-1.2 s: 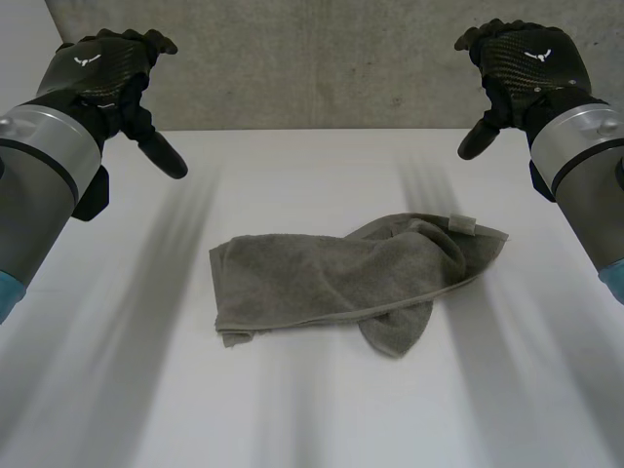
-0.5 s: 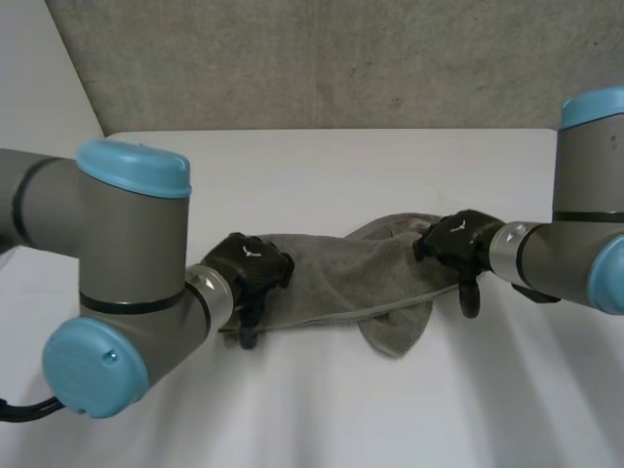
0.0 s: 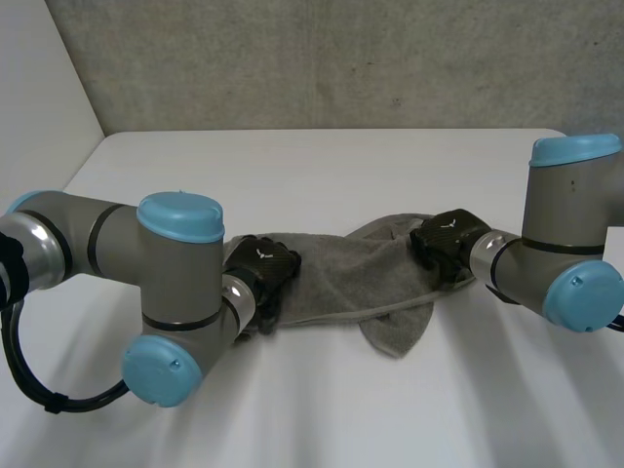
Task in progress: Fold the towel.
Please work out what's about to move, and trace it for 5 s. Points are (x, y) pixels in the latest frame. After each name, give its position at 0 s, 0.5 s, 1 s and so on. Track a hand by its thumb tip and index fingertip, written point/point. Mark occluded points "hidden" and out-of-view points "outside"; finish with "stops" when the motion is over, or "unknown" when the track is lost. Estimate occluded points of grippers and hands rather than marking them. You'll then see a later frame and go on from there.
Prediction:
gray towel: (356, 278) (355, 276) (355, 273) (355, 216) (343, 130) (323, 94) (312, 217) (315, 226) (318, 235) stops
left robot hand: (265, 330)/(294, 271) (261, 328)/(286, 269) (258, 308)/(275, 269) (218, 204)/(227, 162) outside outside (173, 257)/(182, 230) (176, 268)/(185, 243) (180, 278)/(188, 256) stops
right robot hand: (444, 287)/(417, 257) (444, 304)/(413, 262) (445, 283)/(422, 252) (500, 161)/(475, 129) outside outside (447, 263)/(421, 232) (460, 289)/(436, 252) (472, 315)/(450, 271) (475, 319)/(460, 274) (481, 299)/(464, 265)

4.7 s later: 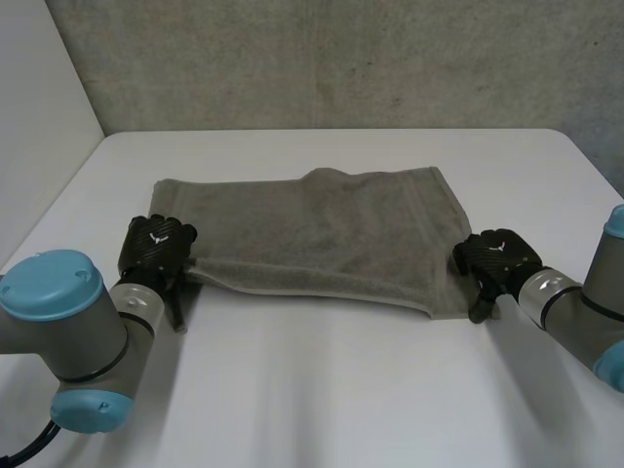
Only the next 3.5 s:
gray towel: (319, 237) (322, 241) (328, 232) (334, 225) (336, 222) (337, 219) (344, 236) (350, 252)
left robot hand: (180, 282)/(189, 259) (181, 283)/(190, 260) (180, 290)/(188, 263) (175, 293)/(184, 263) (159, 283)/(171, 251) (143, 273)/(159, 239) (149, 262)/(162, 234) (154, 251)/(165, 228)
right robot hand: (476, 318)/(462, 271) (485, 287)/(465, 261) (523, 262)/(511, 238) (555, 241)/(548, 218) (559, 233)/(553, 210) (563, 225)/(559, 202) (553, 225)/(541, 203) (543, 225)/(523, 204)

